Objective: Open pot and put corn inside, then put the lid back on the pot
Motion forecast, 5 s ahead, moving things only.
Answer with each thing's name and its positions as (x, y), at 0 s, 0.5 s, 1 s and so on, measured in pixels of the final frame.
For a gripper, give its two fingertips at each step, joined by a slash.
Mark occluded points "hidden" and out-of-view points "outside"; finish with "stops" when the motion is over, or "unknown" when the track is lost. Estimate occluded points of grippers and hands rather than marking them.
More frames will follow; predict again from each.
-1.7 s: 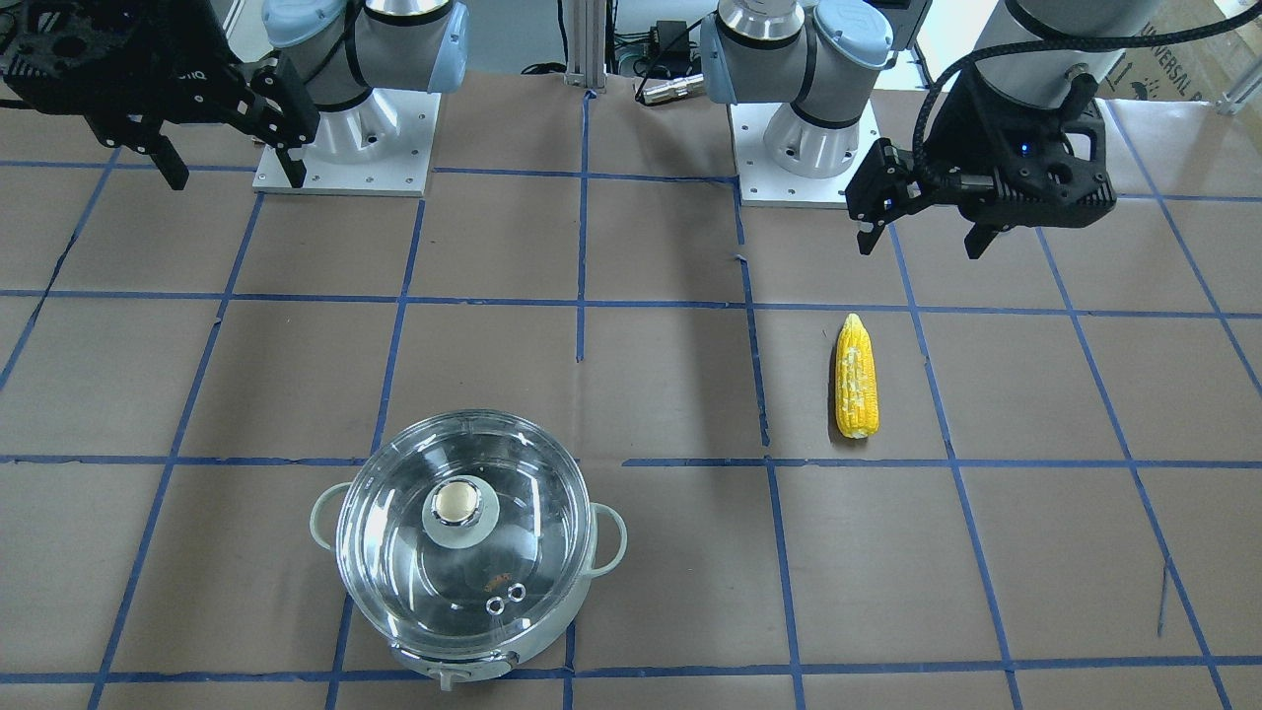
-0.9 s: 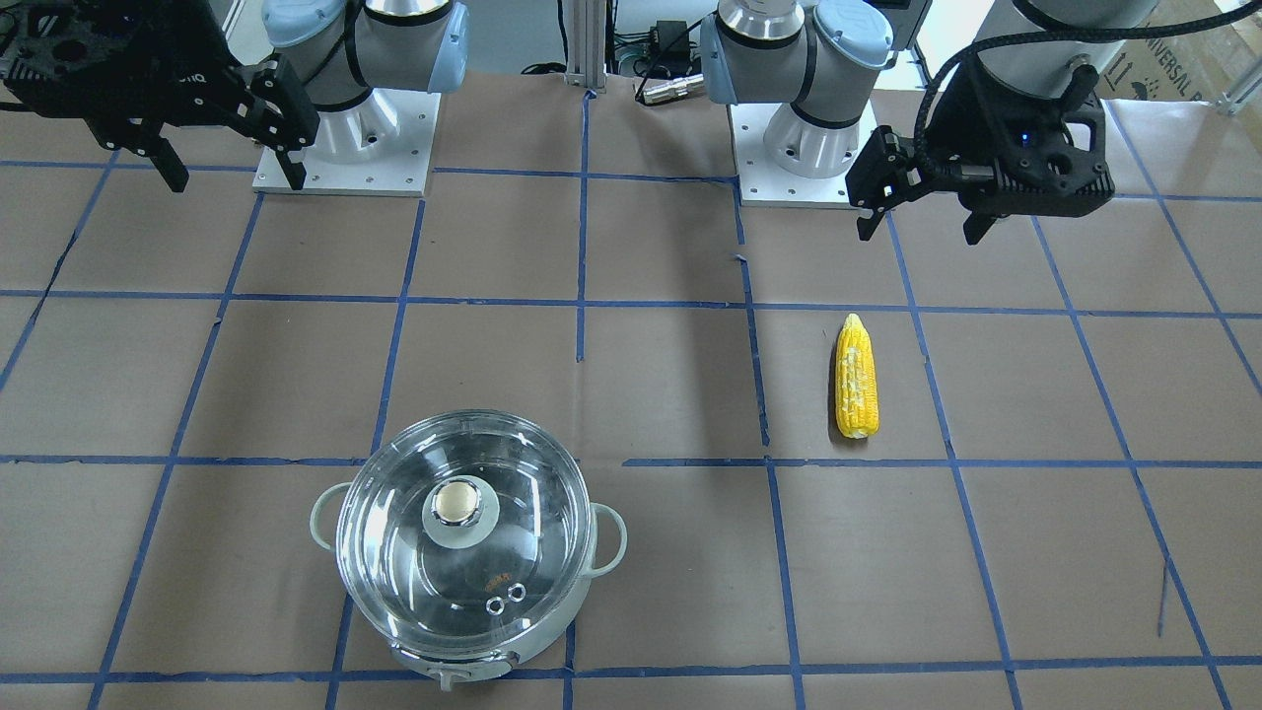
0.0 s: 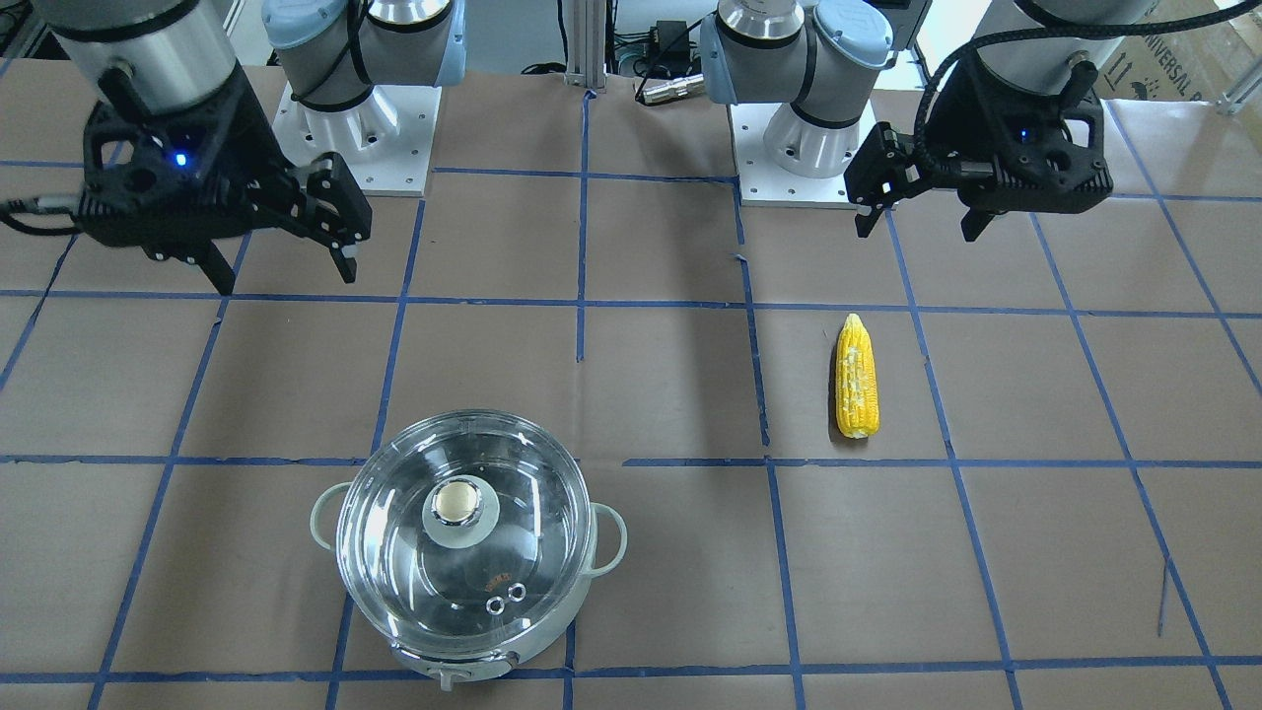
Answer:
glass pot lid: (465, 534) (465, 534) (465, 534) (465, 534) (465, 534) (465, 534) (465, 534) (465, 534) (465, 534) (438, 512) (387, 424)
robot's right gripper: (353, 279)/(240, 290) (425, 422)/(313, 436) (457, 469)/(354, 484) (494, 490)/(398, 502) (487, 515)/(389, 513) (497, 515)/(405, 513) (499, 511)/(412, 509) (487, 510)/(431, 509) (485, 510)/(434, 509) (473, 490)/(417, 492) (333, 342)/(265, 345)

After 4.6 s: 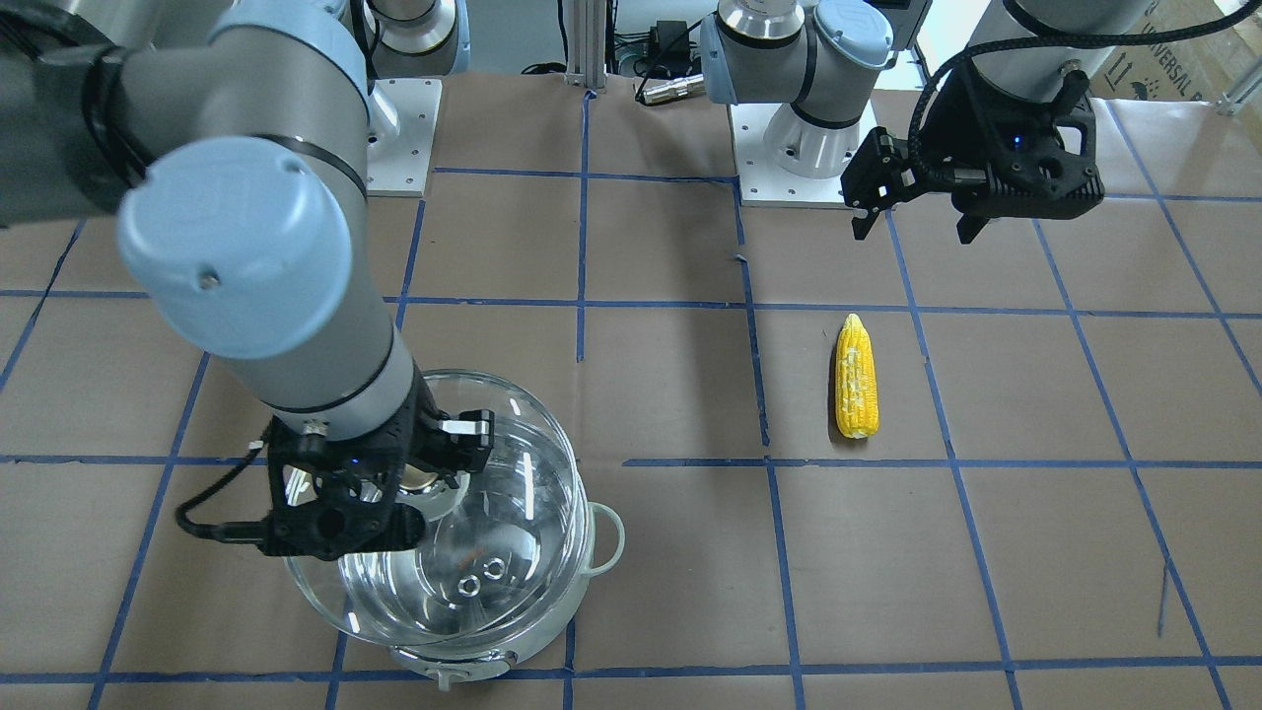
glass pot lid: (430, 505) (376, 404) (323, 303) (275, 215) (267, 216) (262, 218) (261, 221) (262, 221) (263, 230) (264, 247) (268, 264)
yellow corn cob: (856, 379) (856, 379) (856, 379) (856, 379) (856, 379) (859, 381) (849, 393) (789, 417) (698, 451) (578, 494) (529, 518)
robot's left gripper: (958, 236)/(861, 232) (954, 237)/(860, 232) (966, 280)/(885, 270) (916, 354)/(847, 346) (896, 387)/(831, 381) (877, 388)/(825, 383) (874, 399)/(846, 397) (820, 412)/(798, 411) (692, 477)/(668, 478) (581, 505)/(554, 506) (526, 522)/(500, 523)
robot's right gripper: (455, 476)/(396, 479) (313, 290)/(244, 293) (295, 174)/(234, 176) (293, 179)/(233, 180) (289, 177)/(228, 178) (283, 184)/(222, 184) (283, 186)/(222, 185) (283, 187)/(223, 187) (284, 191)/(224, 191) (285, 213)/(225, 213) (292, 239)/(234, 240)

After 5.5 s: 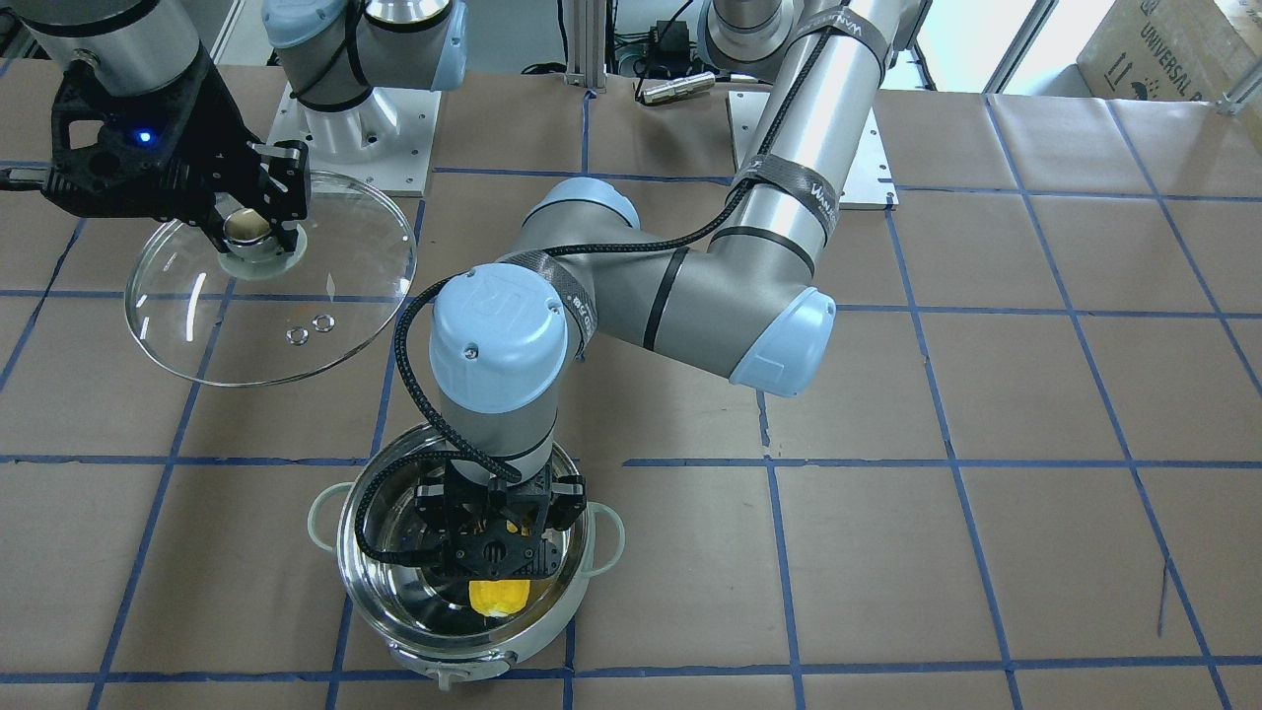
glass pot lid: (272, 280) (273, 288) (275, 297) (284, 314) (349, 398) (390, 457) (421, 505) (450, 549) stops
yellow corn cob: (499, 534) (484, 541) (469, 547) (455, 552) stops
robot's left gripper: (527, 540)/(476, 541) (552, 537)/(458, 539) (659, 508)/(567, 506) (848, 358)/(757, 357) (948, 247)/(851, 247) (965, 247)/(865, 248) (952, 252)/(853, 252) stops
robot's right gripper: (293, 246)/(235, 246) (293, 246)/(235, 247) (290, 243)/(232, 244) (303, 276)/(244, 276) (371, 360)/(312, 362) (427, 445)/(371, 449) (459, 503)/(405, 508) (467, 526)/(413, 531) (483, 534)/(429, 540) (486, 532)/(433, 538) (483, 522)/(431, 528)

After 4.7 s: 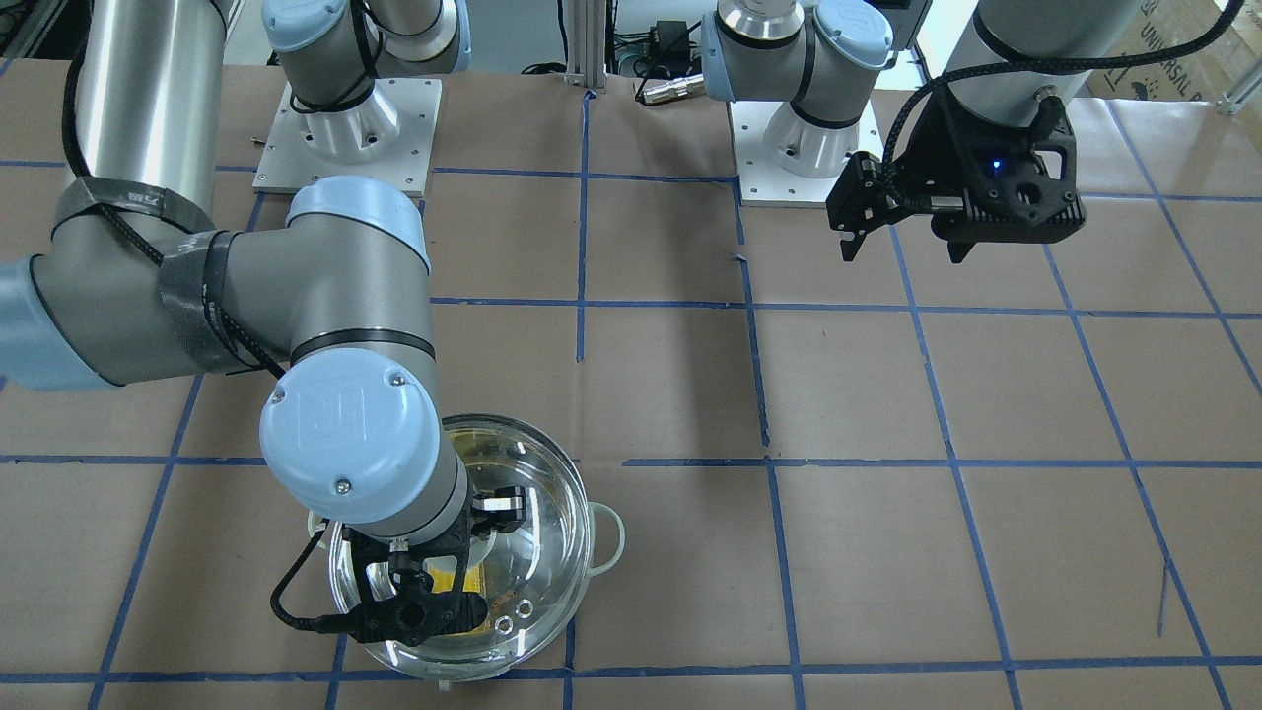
robot's right gripper: (485, 528)/(432, 534) (482, 517)/(430, 522) (483, 512)/(431, 517) (483, 509)/(431, 515) (483, 505)/(431, 510) (482, 500)/(431, 505) (487, 502)/(422, 509) (480, 527)/(399, 535) (444, 517)/(335, 525) (344, 358)/(221, 362) (262, 179)/(153, 177)

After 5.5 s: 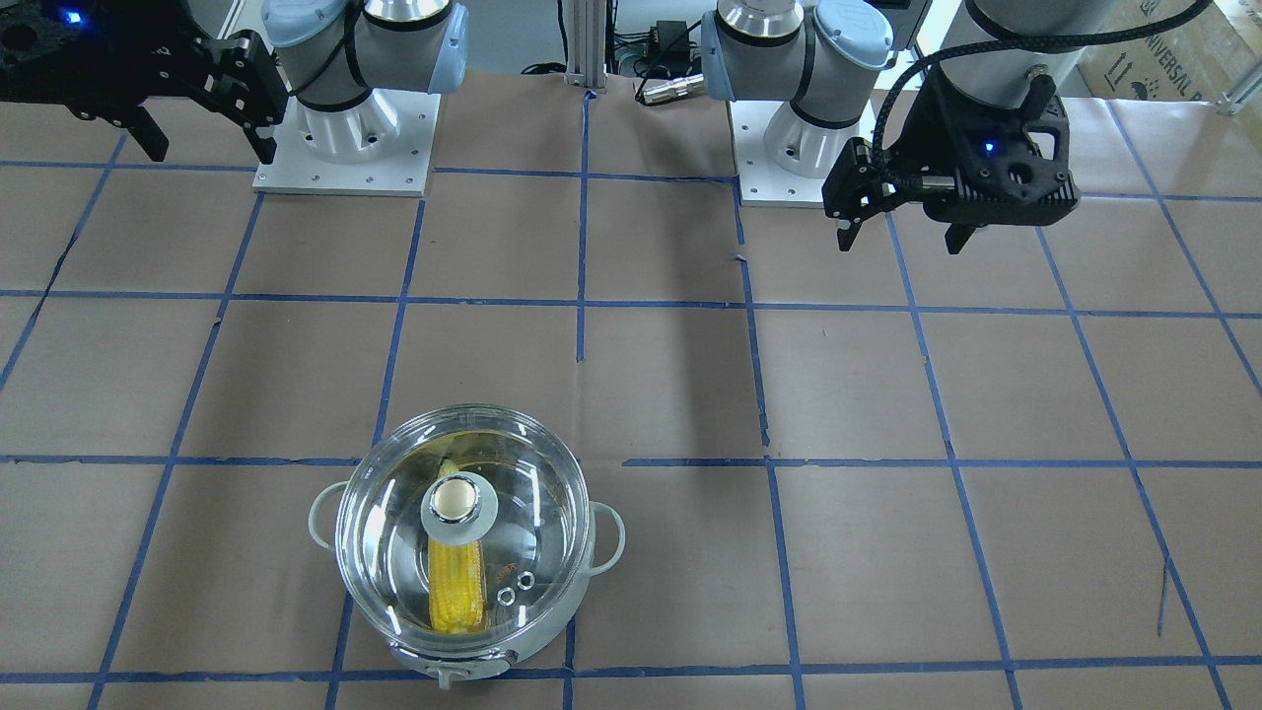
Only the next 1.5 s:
robot's right gripper: (271, 160)/(170, 157) (284, 182)/(186, 179) (290, 195)/(195, 192) (291, 195)/(195, 192)

